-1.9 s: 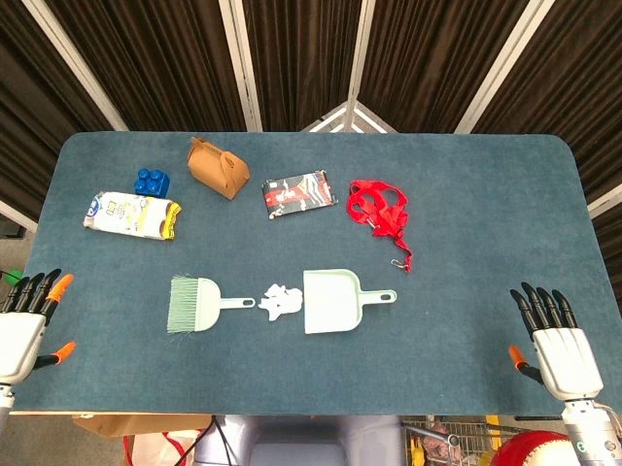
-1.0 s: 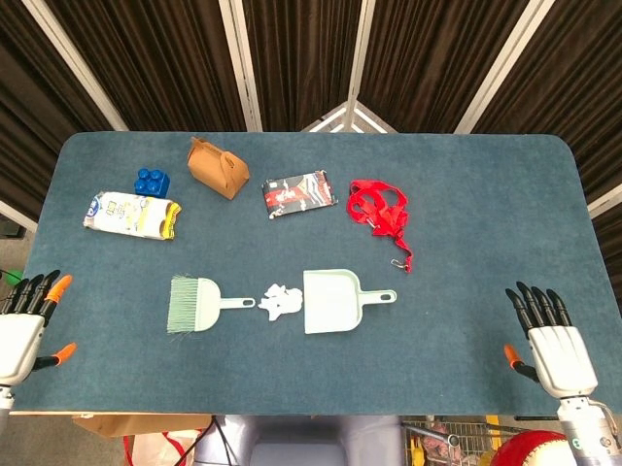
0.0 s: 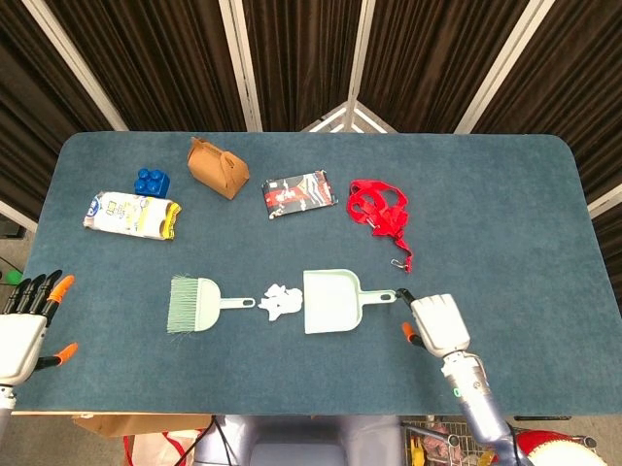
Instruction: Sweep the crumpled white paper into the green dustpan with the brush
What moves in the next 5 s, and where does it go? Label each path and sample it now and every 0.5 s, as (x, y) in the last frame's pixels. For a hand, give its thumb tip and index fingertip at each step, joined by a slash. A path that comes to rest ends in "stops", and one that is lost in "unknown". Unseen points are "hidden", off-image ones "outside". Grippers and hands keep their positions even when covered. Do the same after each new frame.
green dustpan: (340, 301) (340, 301) (340, 301) (345, 298) (343, 300) (343, 301) (340, 304) (348, 295) (356, 291) stops
left robot hand: (77, 345)/(73, 277) (77, 345)/(74, 277) (77, 345)/(75, 277) (78, 345)/(75, 276) (79, 345)/(75, 276) (78, 345)/(74, 276) (83, 342)/(80, 274) (114, 310)/(116, 244) (175, 299)/(180, 270) (206, 306)/(213, 280) (222, 315)/(228, 288)
right robot hand: (404, 324)/(398, 293) (381, 315)/(377, 286) (369, 310)/(365, 285) (374, 307)/(371, 282) (381, 304)/(377, 278) (384, 303)/(380, 280) (382, 305)/(378, 282) (390, 298)/(385, 275) (398, 295)/(393, 271) (400, 294)/(396, 269) (402, 293)/(398, 269)

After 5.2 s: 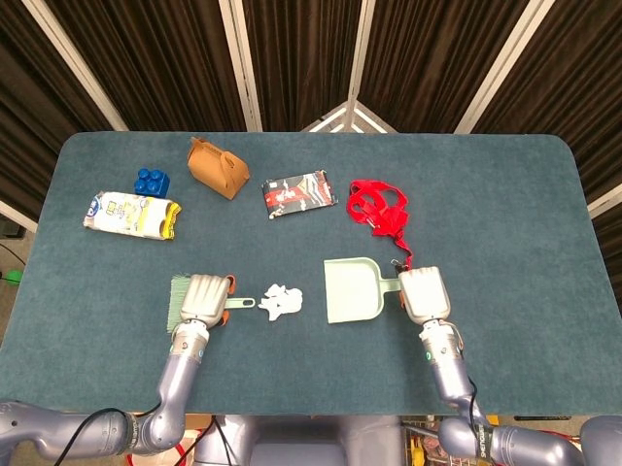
green hand brush: (204, 305) (204, 305) (215, 299) (238, 298) (273, 301) (305, 296) (318, 286) (286, 275) (301, 284) (329, 294) (338, 282)
crumpled white paper: (281, 302) (281, 302) (281, 302) (281, 302) hidden hidden hidden (315, 301) (325, 303) (346, 306) (355, 307)
left robot hand: (224, 319)/(231, 290) (225, 319)/(232, 293) (234, 310)/(237, 291) (256, 308)/(258, 290) (291, 309)/(291, 292) (322, 302)/(322, 285) (332, 297)/(332, 280) (301, 286)/(302, 269) (311, 296)/(314, 279) (341, 306)/(343, 289) (347, 299)/(349, 282)

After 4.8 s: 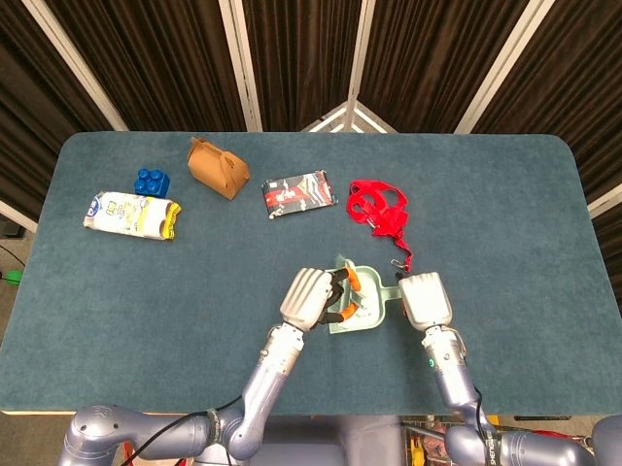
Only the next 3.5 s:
green hand brush: (346, 289) (323, 270) (268, 235) (240, 225) (215, 257) (215, 284) (229, 302) (232, 305)
left robot hand: (356, 306)/(358, 288) (331, 287)/(334, 271) (277, 257)/(279, 238) (248, 251)/(251, 232) (214, 281)/(229, 255) (207, 308)/(235, 266) (217, 304)/(244, 248) (176, 312)/(188, 246)
right robot hand: (403, 300)/(399, 276) (405, 301)/(400, 275) (409, 305)/(396, 262) (418, 307)/(404, 260) (424, 308)/(409, 259) (426, 308)/(411, 258) (427, 308)/(411, 257) (432, 313)/(417, 265)

